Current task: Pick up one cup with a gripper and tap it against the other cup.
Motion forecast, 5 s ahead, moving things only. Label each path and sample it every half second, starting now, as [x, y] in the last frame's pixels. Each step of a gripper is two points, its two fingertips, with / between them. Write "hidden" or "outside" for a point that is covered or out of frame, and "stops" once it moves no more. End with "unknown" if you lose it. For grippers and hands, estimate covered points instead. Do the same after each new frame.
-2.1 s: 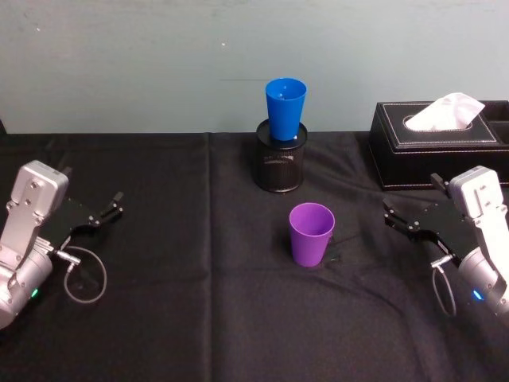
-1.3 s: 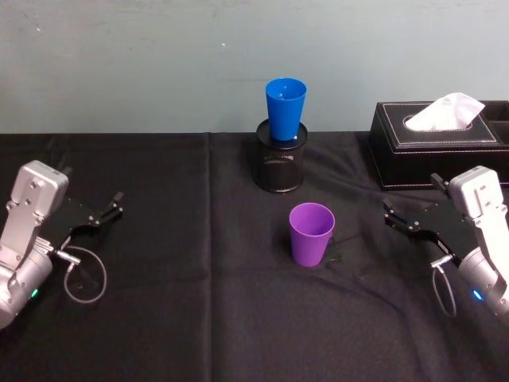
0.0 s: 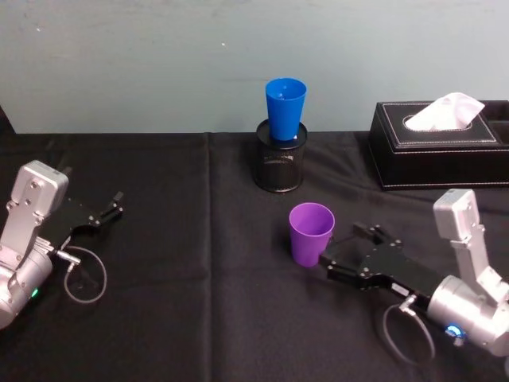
purple cup: [311, 234] [311, 234] [311, 234] [312, 233] [310, 214] [306, 186] [305, 181] stops
robot's right gripper: [321, 256]/[354, 228] [297, 243]/[330, 217] [282, 239]/[316, 214] [289, 228]/[316, 209] [283, 211]/[310, 193] [280, 172]/[309, 155] stops

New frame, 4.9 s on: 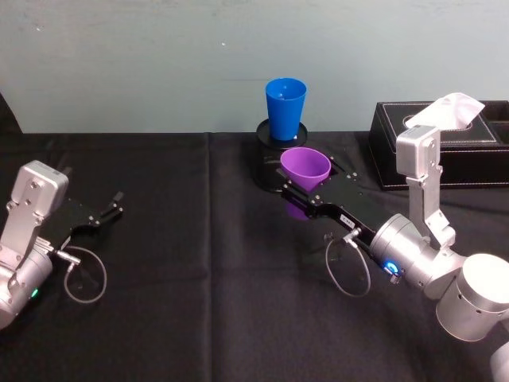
purple cup: [305, 181] [305, 181] [305, 181] [305, 181] [305, 181] [305, 181] [305, 181] [304, 181] [303, 179] [299, 153] [291, 135]
robot's right gripper: [279, 174]/[308, 156] [279, 174]/[308, 156] [279, 174]/[308, 156] [279, 174]/[308, 156] [279, 174]/[308, 156] [279, 174]/[308, 156] [279, 174]/[308, 156] [279, 174]/[308, 156] [279, 173]/[307, 156] [277, 141]/[307, 126] [268, 123]/[298, 112]

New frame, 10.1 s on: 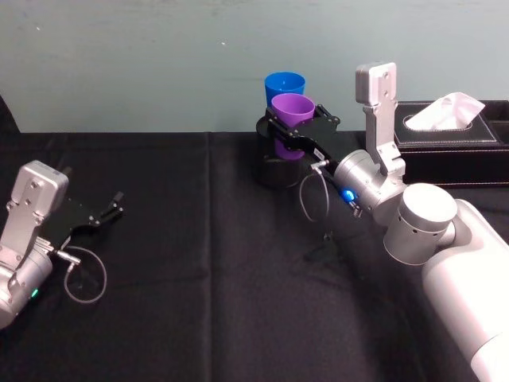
purple cup: [292, 126] [292, 126] [292, 126] [292, 126] [292, 126] [292, 126] [292, 126] [292, 126] [292, 126] [293, 138] [306, 195]
robot's right gripper: [270, 112]/[300, 103] [270, 112]/[300, 103] [270, 112]/[300, 103] [270, 112]/[300, 103] [270, 112]/[300, 103] [270, 112]/[300, 103] [270, 112]/[300, 103] [270, 112]/[300, 103] [270, 112]/[300, 103] [271, 127]/[301, 117] [282, 189]/[313, 176]

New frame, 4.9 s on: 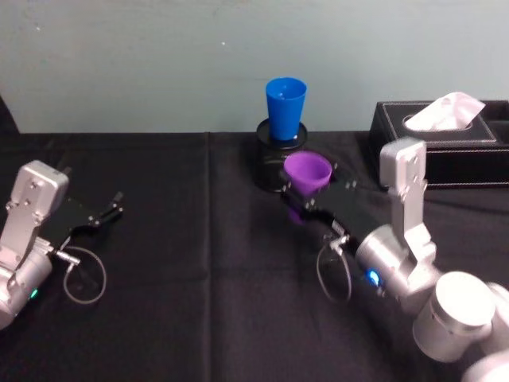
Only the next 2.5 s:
purple cup: [306, 186] [303, 230] [301, 234] [305, 237] stops
robot's right gripper: [282, 176]/[314, 162] [279, 219]/[311, 206] [275, 224]/[315, 206] [300, 188]/[347, 171] [362, 185]/[411, 170] [363, 185]/[412, 170]

